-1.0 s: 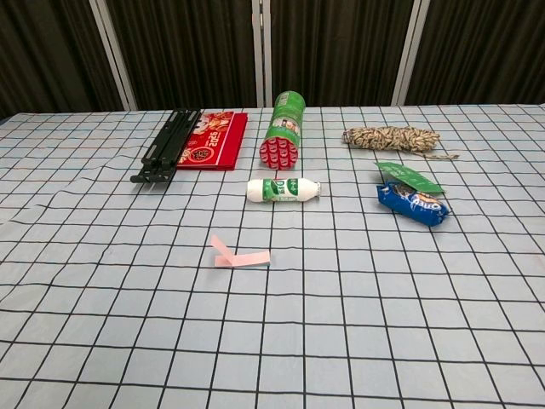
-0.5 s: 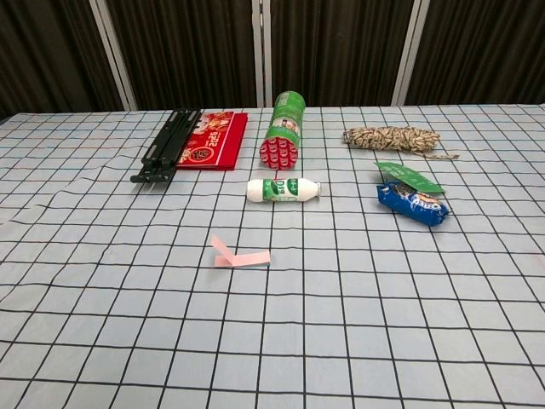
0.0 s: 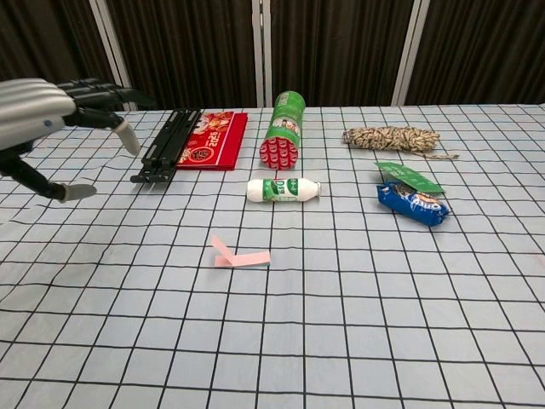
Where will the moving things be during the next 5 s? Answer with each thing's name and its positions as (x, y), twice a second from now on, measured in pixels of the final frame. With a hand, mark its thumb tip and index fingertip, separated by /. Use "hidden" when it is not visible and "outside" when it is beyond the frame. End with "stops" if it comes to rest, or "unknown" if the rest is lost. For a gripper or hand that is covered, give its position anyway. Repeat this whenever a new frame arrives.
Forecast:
pink sticky note: (226, 252) (226, 252) (226, 252) (226, 252) (226, 252) (228, 251) (236, 209) (253, 97) (286, 72) (318, 89) (337, 92)
blue and pink sticky note pad: (243, 259) (243, 259) (243, 259) (243, 259) (243, 259) (240, 257) (244, 225) (256, 132) (290, 107) (323, 124) (343, 127)
left robot hand: (95, 190)/(136, 153) (145, 231)/(198, 188) (185, 239)/(216, 220) (205, 244)/(229, 232) (212, 251)/(226, 244) (220, 239)/(224, 239) (232, 193)/(237, 194) (249, 89)/(255, 88) (282, 63)/(288, 61) (313, 83)/(319, 81) (333, 87)/(338, 83)
right robot hand: outside outside outside outside outside outside outside (543, 158)/(516, 115) (434, 156)/(423, 122) (389, 148)/(387, 124) (371, 147)/(372, 122)

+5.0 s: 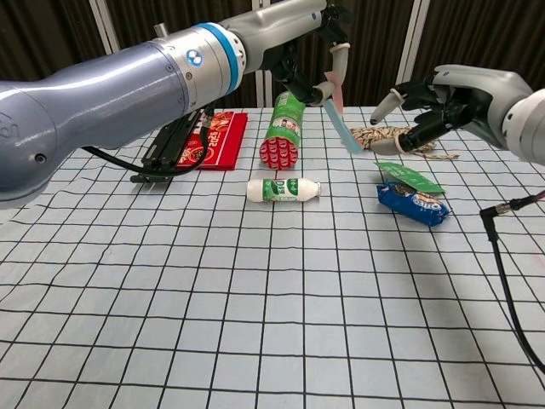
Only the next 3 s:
pink sticky note: (336, 92) (348, 91) (354, 92) (355, 93) (352, 62) (298, 72) (208, 211)
blue and pink sticky note pad: (342, 127) (353, 123) (356, 125) (358, 129) (378, 159) (389, 185) (382, 245)
left robot hand: (332, 87)/(337, 84) (344, 86)/(349, 82) (350, 88)/(355, 84) (351, 90)/(356, 86) (349, 53)/(354, 47) (294, 49)/(303, 32) (221, 108)/(245, 9)
right robot hand: (371, 147)/(372, 122) (363, 147)/(365, 125) (360, 145)/(365, 134) (364, 146)/(366, 138) (387, 171)/(388, 163) (403, 190)/(402, 170) (422, 210)/(409, 123)

